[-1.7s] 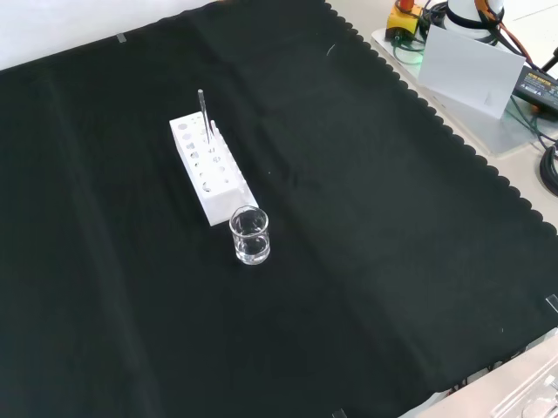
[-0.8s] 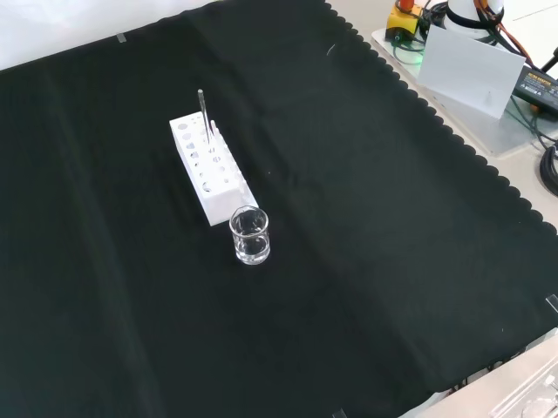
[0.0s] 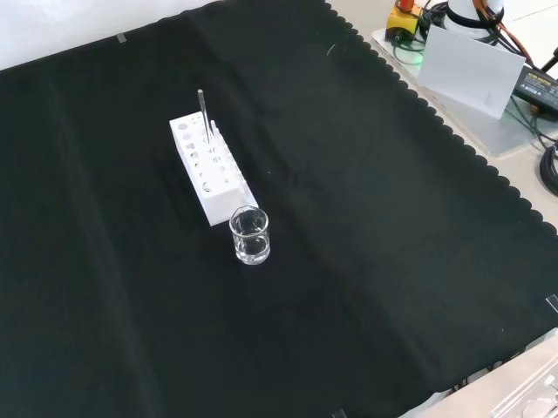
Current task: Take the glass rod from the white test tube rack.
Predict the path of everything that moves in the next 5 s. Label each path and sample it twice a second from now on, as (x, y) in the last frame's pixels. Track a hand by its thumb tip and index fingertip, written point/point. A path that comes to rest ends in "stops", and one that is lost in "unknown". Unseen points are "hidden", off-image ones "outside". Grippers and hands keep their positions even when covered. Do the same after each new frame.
white and black robot hand: outside outside outside outside outside outside outside (233, 56)/(169, 45) (234, 62)/(172, 55) (235, 71)/(175, 66) (234, 81)/(178, 79)

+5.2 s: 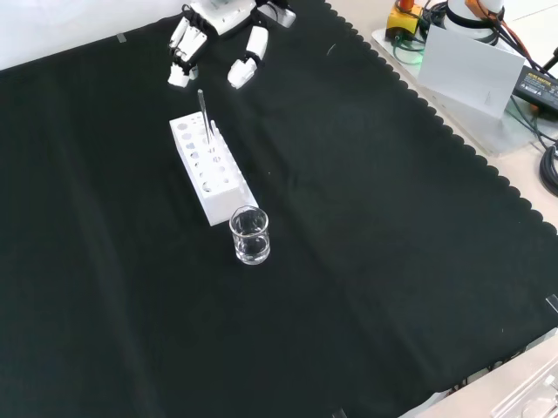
white and black robot hand: (234, 84)/(179, 84) (229, 91)/(184, 92) (224, 98)/(189, 101) (219, 103)/(193, 108) (216, 102)/(193, 107) (213, 101)/(192, 107) (210, 100)/(190, 106) (208, 98)/(187, 104) (207, 96)/(187, 103) (207, 97)/(189, 104) (207, 97)/(191, 104)

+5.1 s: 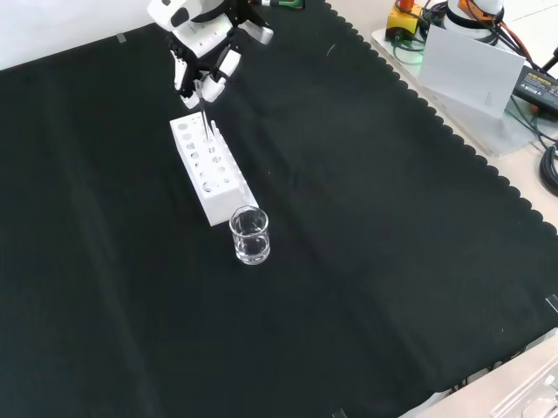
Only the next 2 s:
clear glass rod: (206, 127) (205, 115) (203, 103) (214, 91) (225, 65)
white and black robot hand: (208, 98)/(192, 104) (207, 84)/(192, 89) (207, 71)/(192, 74) (221, 57)/(207, 61) (237, 25)/(221, 29)

